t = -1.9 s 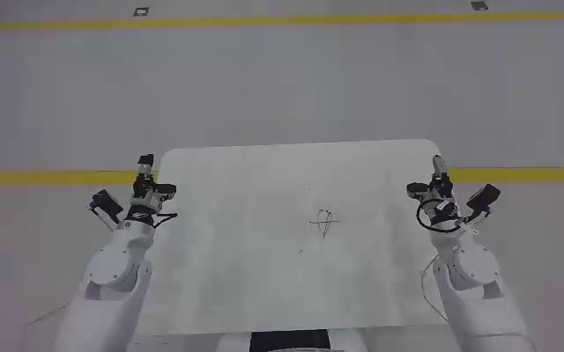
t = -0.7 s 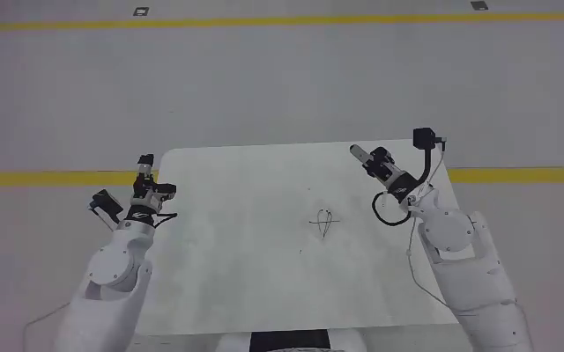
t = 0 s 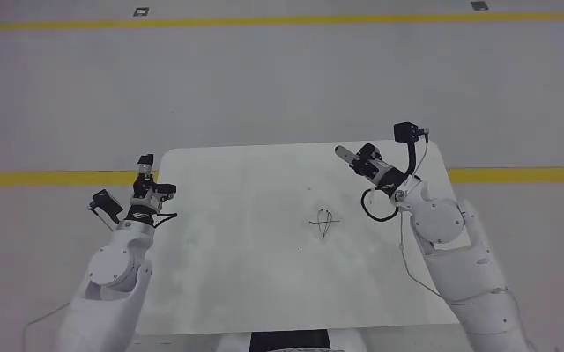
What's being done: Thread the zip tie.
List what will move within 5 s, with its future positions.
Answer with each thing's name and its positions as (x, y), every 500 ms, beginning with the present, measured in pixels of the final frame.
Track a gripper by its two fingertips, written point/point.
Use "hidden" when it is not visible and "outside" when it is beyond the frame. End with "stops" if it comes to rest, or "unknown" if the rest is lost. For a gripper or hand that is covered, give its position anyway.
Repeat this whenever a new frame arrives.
robot's right gripper: (336, 149)/(362, 151) (329, 178)/(364, 166) (324, 196)/(359, 179) (297, 216)/(333, 195) (299, 215)/(340, 198) (296, 214)/(339, 205) (289, 221)/(331, 210) (290, 217)/(333, 207) (305, 217)/(331, 208) (313, 220)/(320, 216) (316, 222)/(323, 218)

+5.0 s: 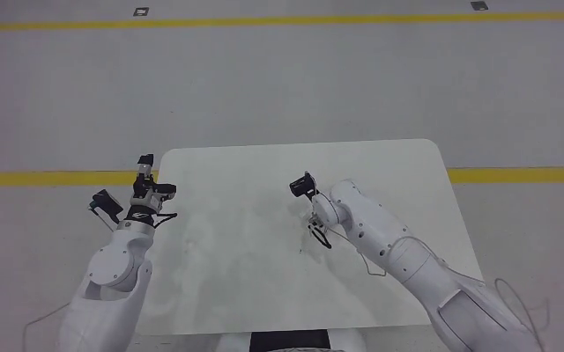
black zip tie: (324, 222) (324, 222) (323, 222) (323, 218) (321, 216) (313, 214) (302, 206) (291, 194) (281, 185) (277, 181) (270, 177)
robot's left gripper: (168, 187)/(147, 156) (168, 187)/(147, 156) (168, 187)/(147, 156) (168, 187)/(147, 156) (168, 187)/(147, 156) (168, 187)/(147, 156) (168, 187)/(147, 156) (181, 191)/(164, 161) (205, 204)/(201, 175) (231, 199)/(212, 173) (242, 203)/(219, 178)
robot's right gripper: (316, 222)/(323, 218) (317, 224)/(322, 221) (319, 223)/(319, 223) (319, 217)/(320, 217) (321, 215)/(321, 214) (311, 211)/(312, 211) (302, 209)/(302, 209) (288, 191)/(288, 192) (282, 181)/(282, 181) (278, 176)/(278, 177) (271, 172)/(271, 173)

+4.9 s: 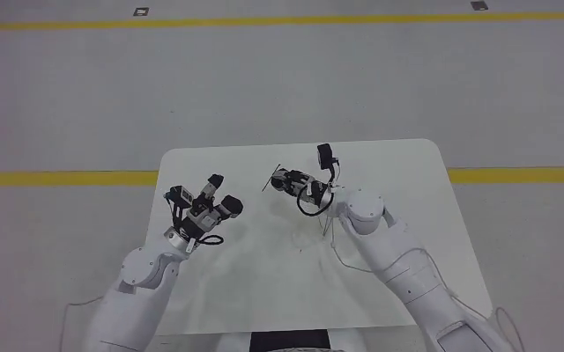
black zip tie: (271, 178) (270, 176) (271, 175) (269, 175) (265, 178) (265, 179) (265, 178) (264, 179) (264, 180) (260, 184) (254, 190)
robot's left gripper: (239, 203)/(218, 177) (245, 199)/(222, 177) (247, 193)/(230, 172) (251, 189)/(234, 168) (254, 192)/(241, 172) (257, 192)/(244, 173) (255, 183)/(254, 180) (256, 186)/(254, 183) (255, 186)/(255, 186) (254, 186)/(254, 186) (240, 193)/(240, 193)
robot's right gripper: (272, 173)/(273, 174) (271, 172)/(272, 172) (273, 171)/(273, 172) (273, 171)/(273, 171) (266, 177)/(266, 177) (266, 176)/(267, 176) (268, 175)/(268, 176) (268, 176)/(268, 176) (267, 178)/(267, 178) (265, 170)/(275, 183) (281, 160)/(285, 191)

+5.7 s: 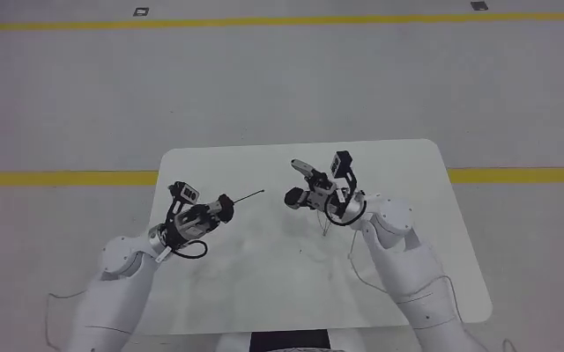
black zip tie: (245, 198) (238, 207) (240, 213) (239, 216) (239, 216) (239, 216) (239, 216) (239, 216) (239, 215) (240, 211) (241, 203)
robot's left gripper: (232, 202)/(232, 202) (223, 212)/(223, 211) (225, 220)/(224, 219) (225, 219)/(224, 219) (225, 219)/(224, 219) (225, 219)/(224, 219) (225, 219)/(224, 219) (225, 219)/(224, 219) (225, 219)/(224, 219) (225, 219)/(224, 219) (234, 223)/(216, 207)
robot's right gripper: (295, 159)/(287, 197) (287, 164)/(274, 205) (286, 176)/(269, 219) (284, 178)/(267, 218) (267, 197)/(261, 216) (262, 205)/(259, 217) (257, 210)/(256, 215) (256, 212)/(256, 213) (255, 208)/(254, 218) (254, 213)/(254, 214) (260, 203)/(259, 203)

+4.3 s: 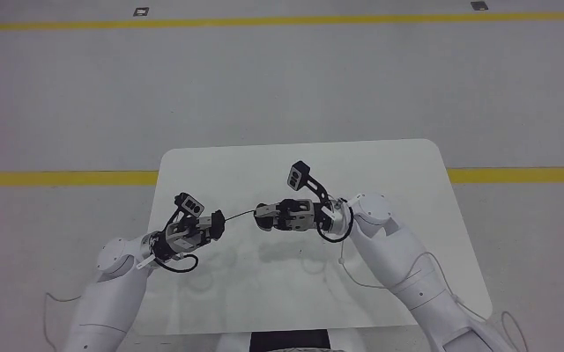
black zip tie: (239, 215) (241, 207) (239, 209) (237, 213) (235, 218) (234, 220) (236, 219) (233, 223) stops
robot's left gripper: (225, 219)/(224, 219) (225, 220)/(224, 219) (239, 228)/(205, 200) (239, 229)/(204, 200) (243, 231)/(205, 199) (248, 233)/(215, 200) (247, 237)/(217, 205) (249, 235)/(220, 206) (249, 228)/(238, 215) (247, 227)/(243, 221) (247, 226)/(245, 223)
robot's right gripper: (254, 213)/(254, 214) (257, 208)/(257, 208) (256, 211)/(256, 212) (256, 212)/(256, 212) (254, 218)/(254, 219) (250, 219)/(250, 219) (256, 214)/(256, 215) (248, 224)/(248, 225) (249, 223)/(249, 223) (250, 227)/(250, 227) (249, 229)/(249, 230)

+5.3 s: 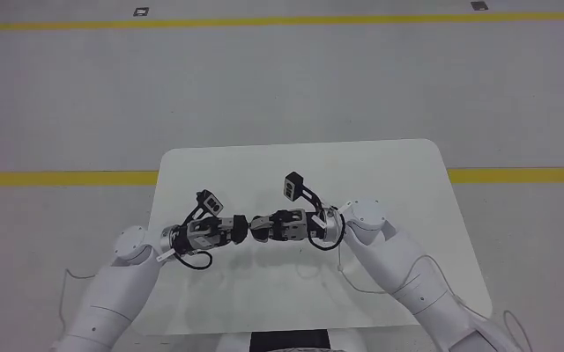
black zip tie: (231, 225) (231, 224) (231, 223) (231, 222) (228, 223) (224, 225) (209, 217) (204, 213) stops
robot's left gripper: (248, 226)/(245, 222) (246, 221)/(244, 219) (248, 221)/(244, 216) (246, 218)/(246, 218) (240, 219)/(240, 219) (240, 221)/(240, 221) (218, 210)/(218, 210) stops
robot's right gripper: (249, 226)/(249, 226) (250, 223)/(250, 223) (249, 223)/(249, 223) (249, 222)/(249, 223) (270, 195)/(269, 225) (277, 190)/(275, 224) (277, 190)/(275, 224) (272, 212)/(301, 218) (272, 216)/(309, 210) (280, 214)/(321, 200) (291, 217)/(333, 201)

